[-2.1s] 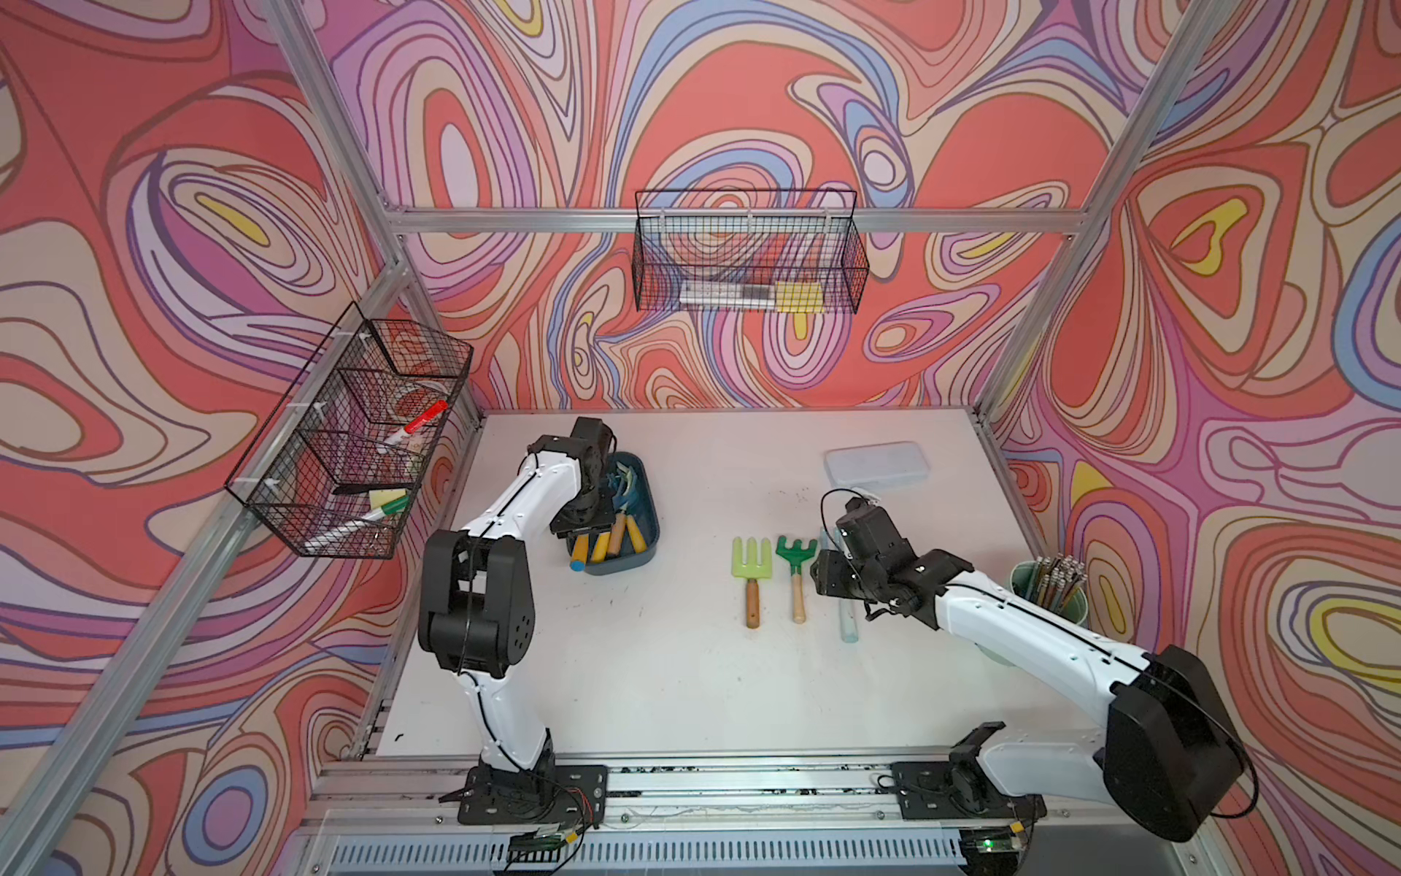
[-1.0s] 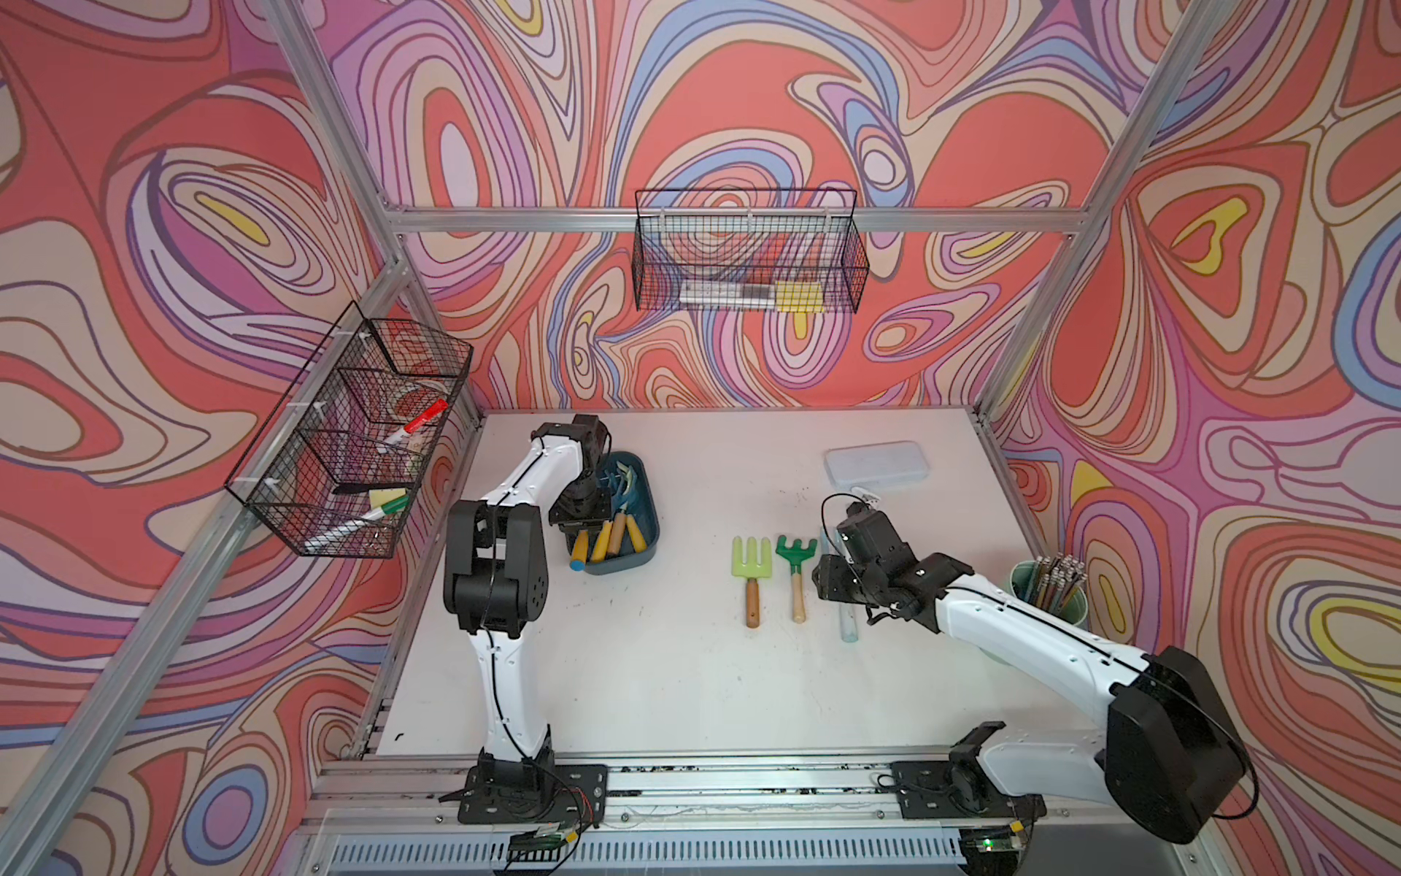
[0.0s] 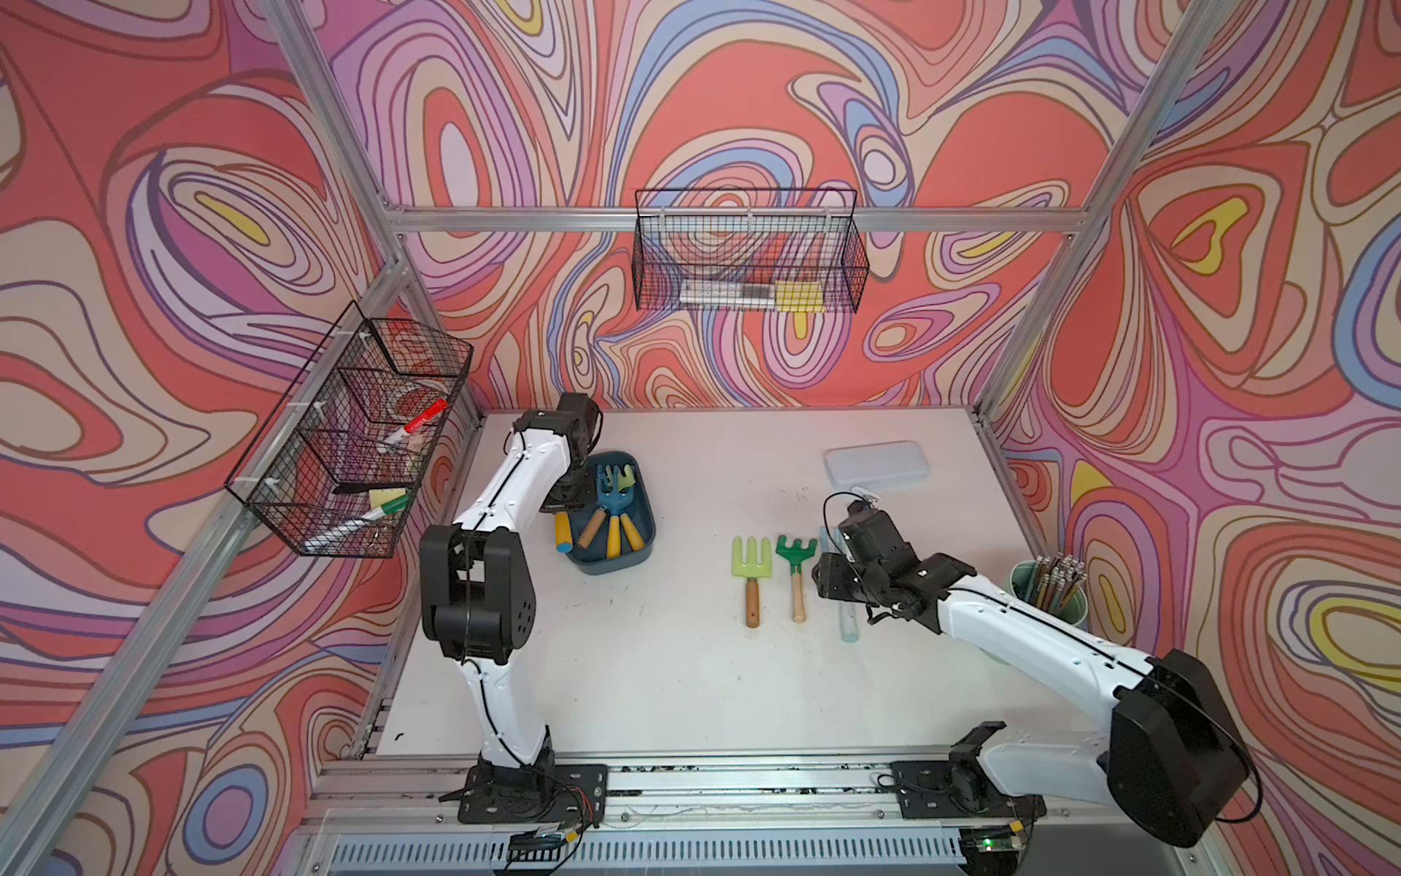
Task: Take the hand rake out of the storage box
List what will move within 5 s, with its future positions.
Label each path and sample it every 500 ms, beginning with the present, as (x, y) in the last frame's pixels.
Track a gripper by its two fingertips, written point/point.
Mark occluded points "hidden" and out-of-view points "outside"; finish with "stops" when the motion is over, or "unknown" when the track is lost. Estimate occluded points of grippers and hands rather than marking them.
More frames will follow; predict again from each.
blue rake with yellow handle: (569, 497) (654, 545) (703, 579) stops
robot's left gripper: (558, 510)/(568, 509) (673, 538)/(684, 539) (696, 588)/(706, 588) (699, 598)/(709, 598) (705, 597)/(714, 597) (703, 595)/(718, 595) (690, 530)/(715, 530) (613, 514)/(635, 512) (607, 528)/(624, 526) (610, 529)/(618, 528) (604, 526)/(613, 525)

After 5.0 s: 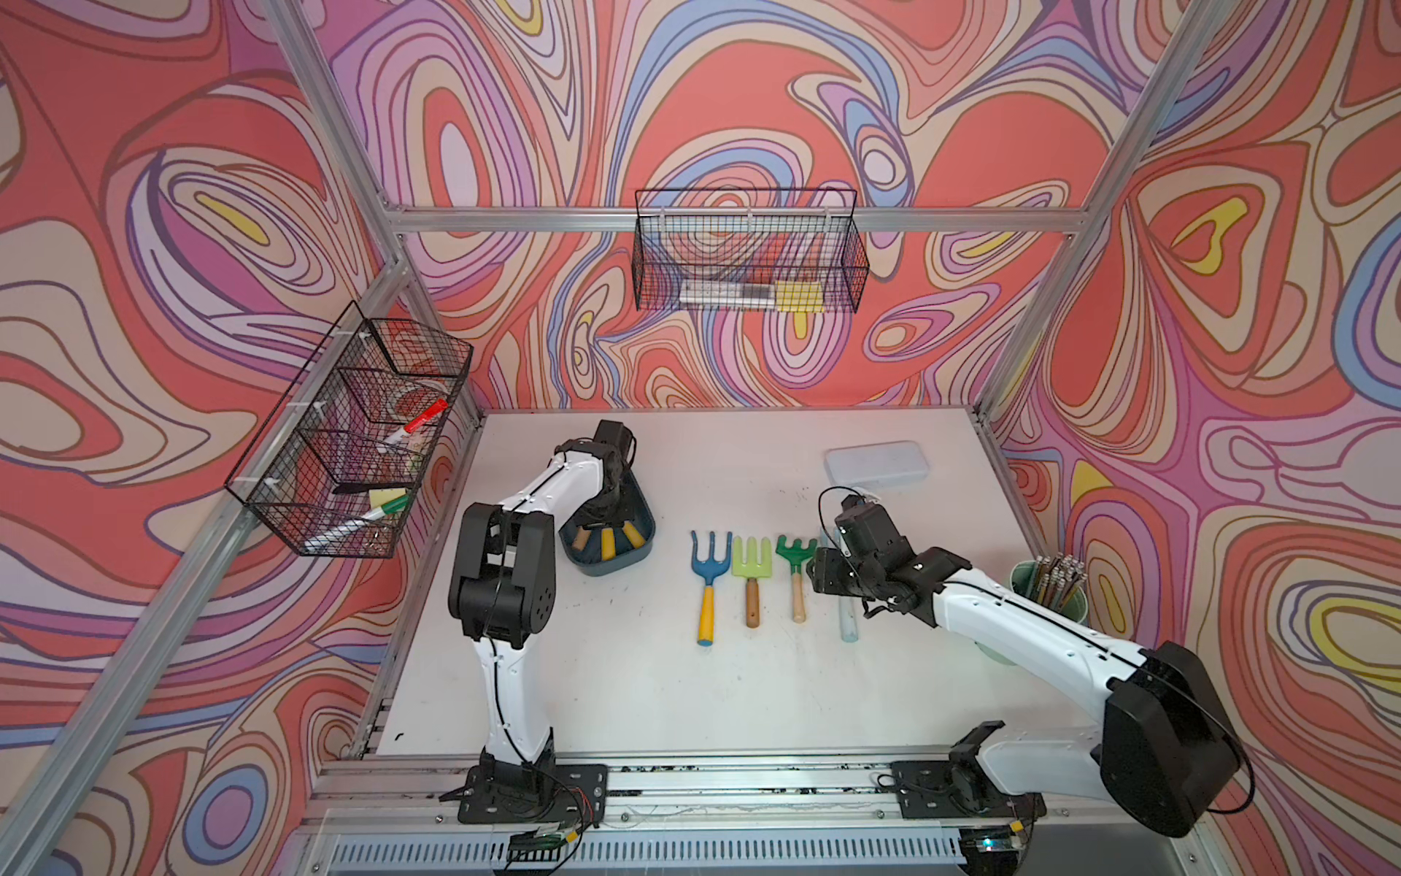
dark teal storage box: (602, 515) (601, 515) (600, 515) (600, 515) (585, 515) (571, 518) stops
blue rake with yellow handle: (609, 512) (617, 496) (654, 502) (690, 511) (652, 520) (646, 536) (653, 566) (659, 587) stops
robot's left gripper: (604, 525)/(613, 524) (605, 514)/(613, 510) (652, 514)/(661, 512) (690, 525)/(698, 524) (649, 533)/(657, 531) (635, 545)/(644, 544) (650, 593)/(659, 593) (654, 602)/(663, 602) (658, 599)/(667, 599) (659, 596)/(668, 596) (650, 589)/(671, 589)

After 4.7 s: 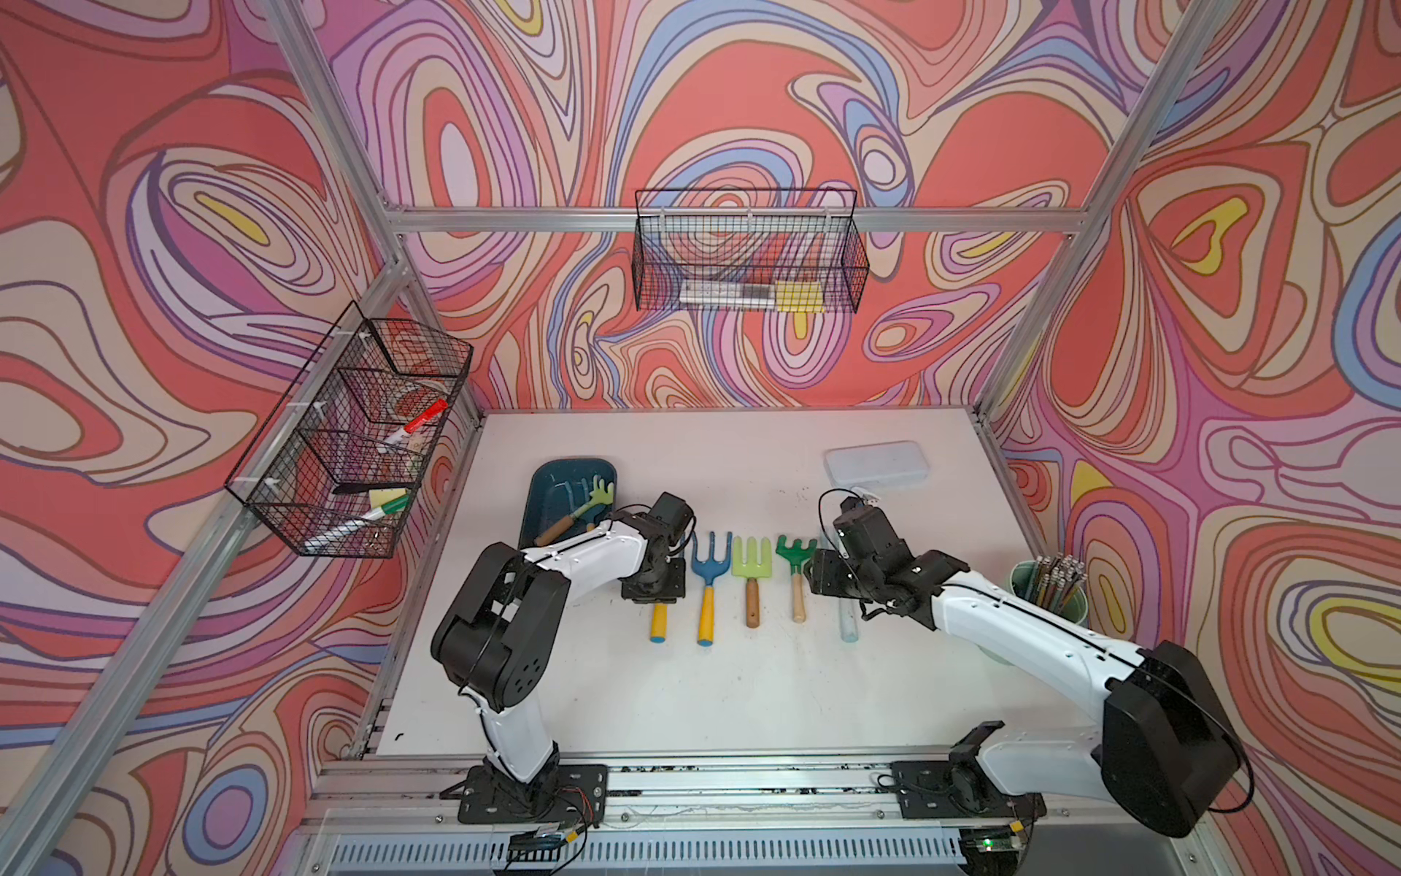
robot's left gripper: (656, 597)/(669, 597) (648, 573)/(671, 573) (572, 487)/(599, 483) (551, 524)/(580, 518) (551, 528)/(583, 520) (544, 506)/(577, 498) (551, 523)/(586, 516) (563, 525)/(584, 520) (567, 530)/(580, 527) (563, 524)/(574, 521) (558, 501)/(570, 497)

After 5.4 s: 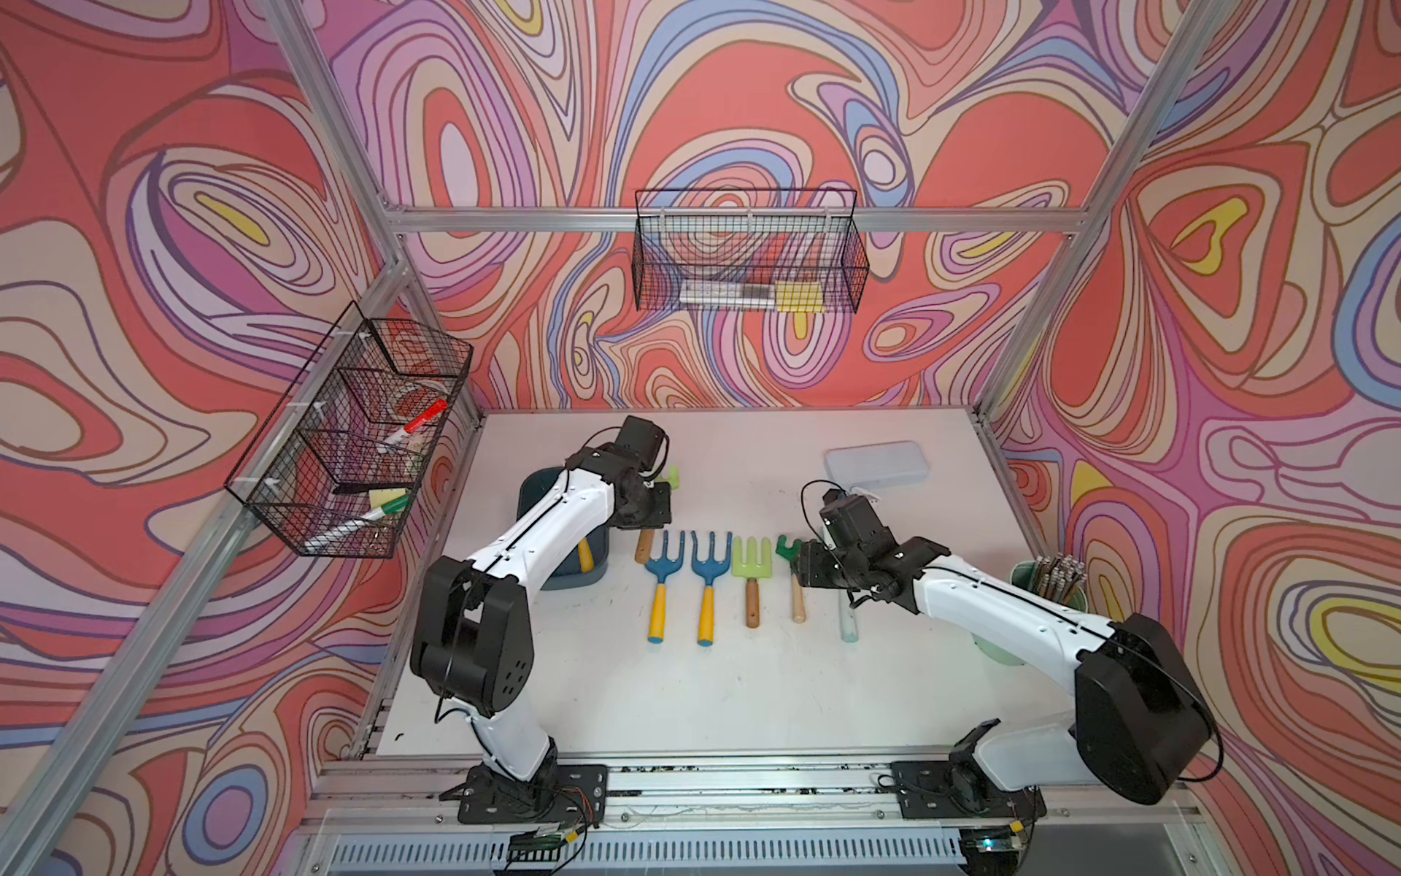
lime rake with wooden handle: (655, 515) (636, 535) (608, 540) (609, 565) (614, 573) stops
robot's left gripper: (647, 518)/(659, 517) (637, 548)/(649, 546) (604, 552)/(615, 550) (602, 580)/(615, 578) (610, 579)/(622, 578) (612, 582)/(624, 580) (615, 582)/(627, 581) (612, 584)/(628, 582) (605, 572)/(626, 570) (555, 505)/(578, 498) (549, 544)/(571, 537)

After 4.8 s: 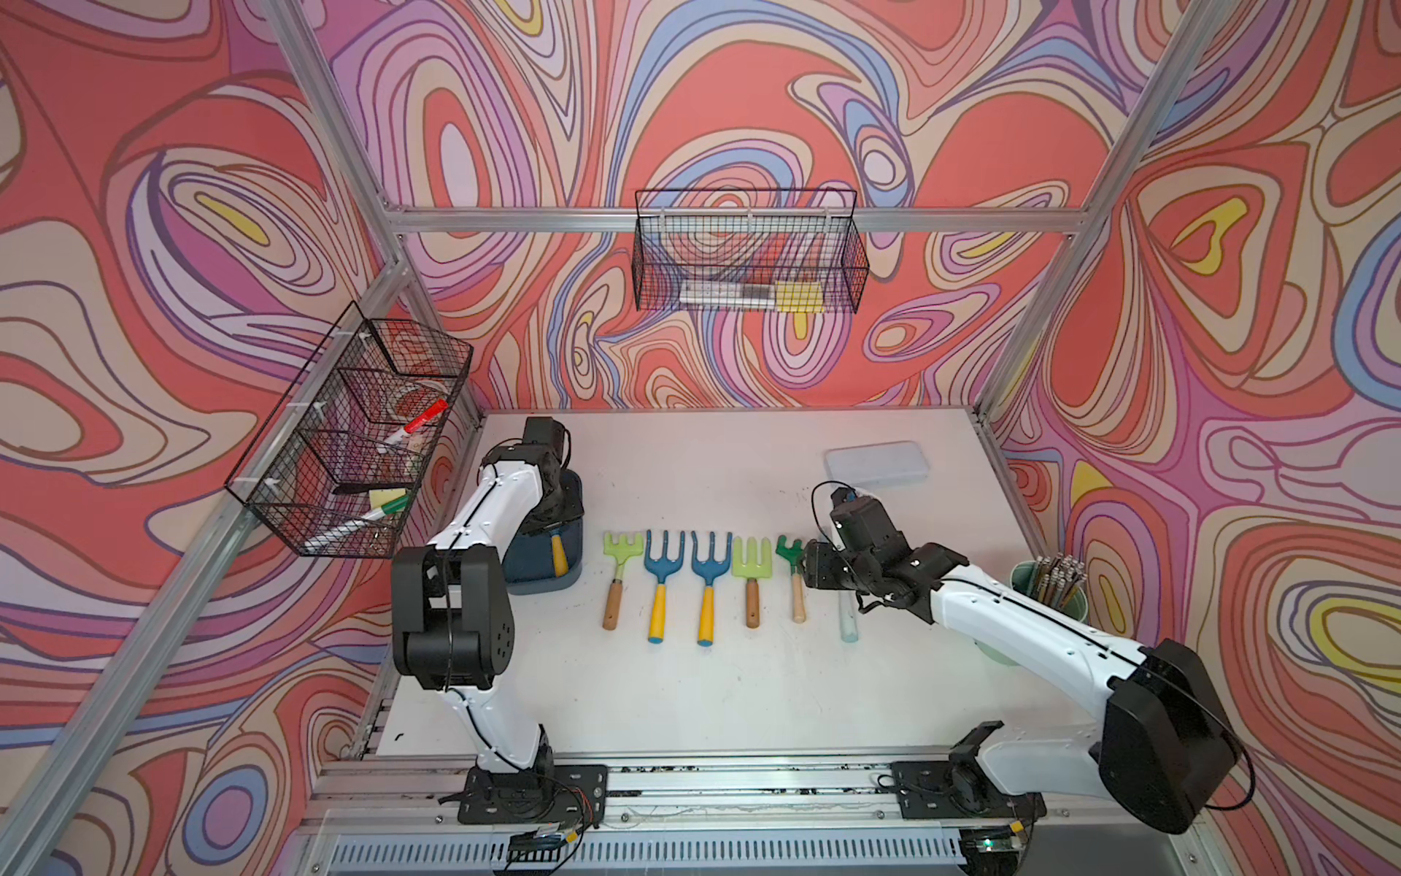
dark teal storage box: (536, 530) (536, 530) (536, 530) (535, 515) (539, 486) stops
blue rake with yellow handle: (552, 530) (552, 530) (552, 530) (550, 516) (555, 483) (562, 469) (583, 474) (601, 509) (595, 570) (580, 582) (569, 585)
robot's left gripper: (547, 527)/(569, 519) (549, 544)/(570, 537) (545, 551)/(565, 546) (547, 533)/(556, 531) (555, 504)/(564, 502) (558, 487)/(567, 485) (560, 473)/(569, 472) (605, 518)/(614, 518) (595, 578)/(605, 577) (566, 603)/(576, 602) (564, 595)/(574, 594)

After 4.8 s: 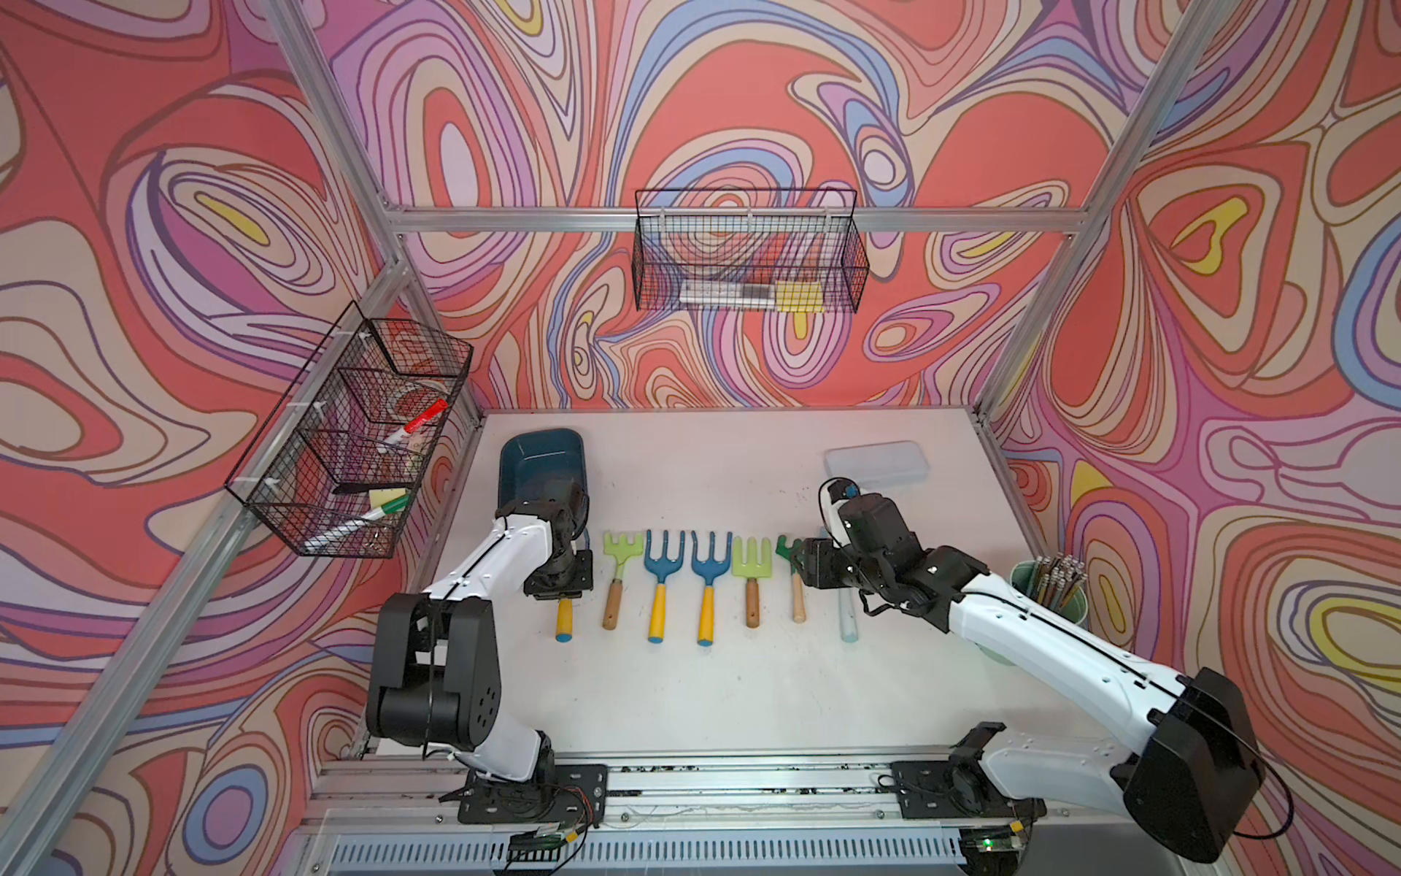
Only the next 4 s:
robot's left gripper: (563, 595)/(573, 594) (566, 593)/(575, 593) (566, 597)/(575, 597) (551, 593)/(576, 592) (566, 548)/(608, 546) (558, 527)/(615, 523) (552, 520)/(606, 522) (544, 531)/(596, 532) (545, 532)/(596, 533)
robot's right gripper: (793, 556)/(822, 555) (787, 558)/(816, 557) (787, 558)/(816, 557) (788, 559)/(817, 558) (781, 557)/(831, 551) (838, 545)/(896, 532) (881, 512)/(939, 514) stops

